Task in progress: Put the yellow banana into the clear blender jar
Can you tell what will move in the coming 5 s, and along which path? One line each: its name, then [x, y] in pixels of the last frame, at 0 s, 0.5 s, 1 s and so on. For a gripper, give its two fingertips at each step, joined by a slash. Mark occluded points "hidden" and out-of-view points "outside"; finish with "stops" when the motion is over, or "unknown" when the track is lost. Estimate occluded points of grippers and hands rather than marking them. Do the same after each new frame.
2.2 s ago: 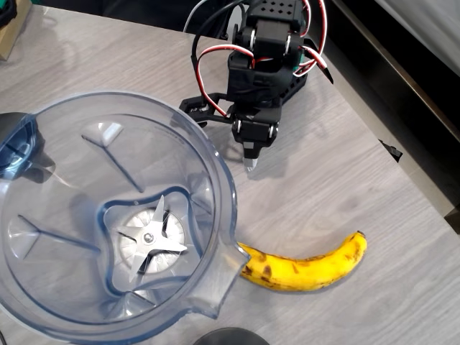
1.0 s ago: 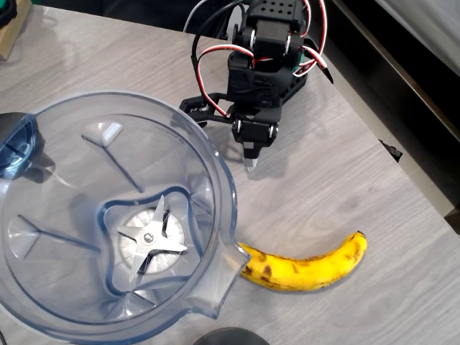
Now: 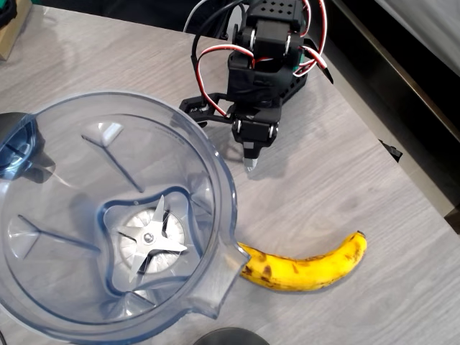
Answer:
yellow banana: [300, 270] [300, 270] [300, 270] [300, 270] [300, 270] [300, 270] [300, 270] [303, 267] [338, 273] [389, 194] [275, 176]
black gripper with white tips: [249, 172]/[249, 167] [263, 175]/[263, 171] [310, 207]/[305, 195] [354, 240]/[342, 218] [359, 264]/[339, 229] [362, 284]/[336, 238] [353, 277]/[332, 239] [353, 267]/[342, 243] [412, 268]/[397, 239] [457, 114]/[440, 108] [319, 121]/[327, 115]

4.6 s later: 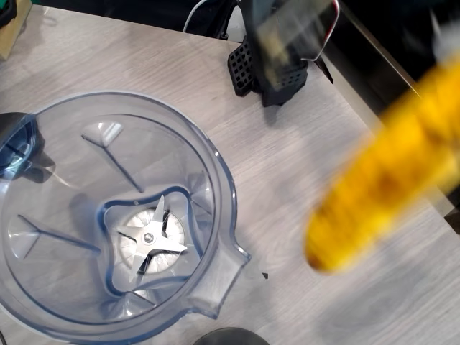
yellow banana: [394, 164] [232, 181] [106, 206] [120, 254] [117, 248] [114, 242] [119, 225] [110, 224] stops
clear blender jar: [115, 217] [115, 217] [116, 216] [120, 214] [121, 211] [123, 208] stops
black gripper with white tips: [459, 61]/[442, 65] [268, 142]/[285, 133] [117, 221]/[158, 201] [121, 268]/[152, 247] [109, 221]/[144, 219] [97, 175]/[137, 192] [186, 160]/[194, 163] [253, 152]/[254, 148] [264, 158]/[264, 153] [258, 166]/[258, 162] [253, 173]/[253, 169]

